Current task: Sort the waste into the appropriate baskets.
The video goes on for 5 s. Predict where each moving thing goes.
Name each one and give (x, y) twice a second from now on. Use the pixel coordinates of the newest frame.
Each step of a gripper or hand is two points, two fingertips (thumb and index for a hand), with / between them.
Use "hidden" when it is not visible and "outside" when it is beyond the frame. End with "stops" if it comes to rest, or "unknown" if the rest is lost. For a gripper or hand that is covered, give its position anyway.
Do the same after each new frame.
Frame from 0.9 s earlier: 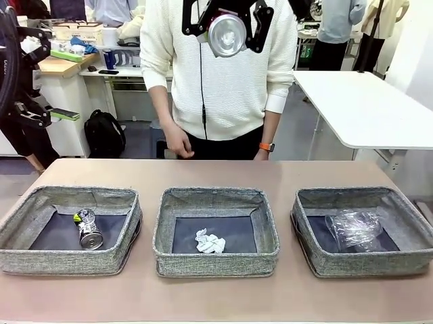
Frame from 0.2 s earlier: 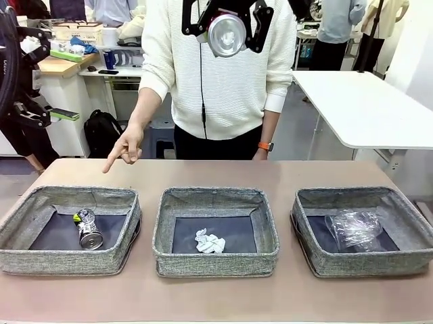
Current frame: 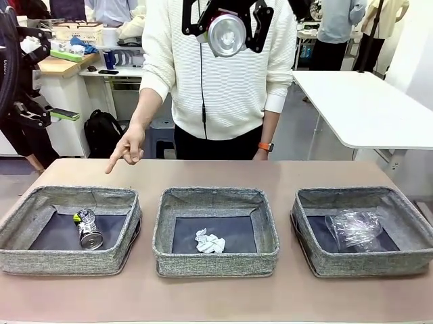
crushed red soda can: (225, 32) (223, 37) (190, 58) (109, 102) (96, 119) (80, 171) (79, 178) (81, 184) (83, 218) (74, 221) (74, 221)
hand on the left: (136, 161)/(107, 173) (134, 161)/(104, 173) (132, 162)/(102, 173) (130, 163)/(100, 175) (130, 163)/(101, 176) (131, 164)/(101, 176) (131, 163)/(101, 175) (130, 162)/(99, 174) (131, 162)/(104, 174) (143, 159)/(124, 169) (176, 151)/(179, 155)
hand on the right: (252, 165)/(255, 174) (252, 165)/(255, 175) (252, 165)/(255, 175) (251, 165)/(254, 174) (252, 166)/(255, 175) (252, 167)/(256, 176) (252, 167)/(256, 176) (251, 166)/(255, 176) (251, 165)/(254, 175) (247, 164)/(250, 174) (239, 163)/(242, 172)
robot's left gripper: (81, 63)/(79, 114) (81, 63)/(79, 114) (24, 102)/(11, 144) outside stops
robot's right gripper: (215, 66)/(215, 66) (215, 66)/(215, 66) (187, 87)/(187, 87) (108, 128)/(108, 128) (107, 140)/(107, 140) (87, 191)/(87, 191) (96, 192)/(95, 194) (96, 186)/(92, 196) (88, 178)/(76, 199) (88, 168)/(72, 190) (135, 141)/(103, 155)

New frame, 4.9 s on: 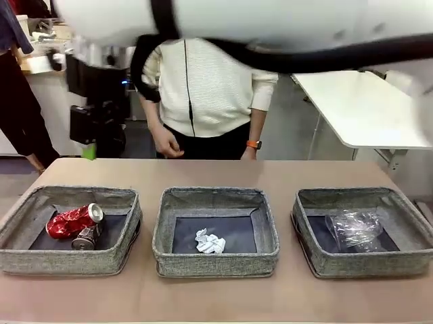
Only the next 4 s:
hand on the left: (179, 150)/(183, 154) (166, 154)/(165, 160) (157, 158)/(153, 165) (165, 161)/(161, 169) (183, 161)/(179, 169) stops
hand on the right: (239, 163)/(243, 172) (236, 162)/(240, 172) (235, 162)/(238, 171) (243, 163)/(246, 173) (254, 163)/(257, 173) stops
robot's left gripper: outside outside outside outside (17, 99)/(24, 155) (58, 78)/(70, 125) stops
robot's right gripper: (120, 139)/(91, 155) (206, 176)/(166, 177) (197, 170)/(158, 169) (253, 162)/(228, 137) (325, 136)/(327, 96) (358, 145)/(376, 100) (355, 143)/(371, 99) stops

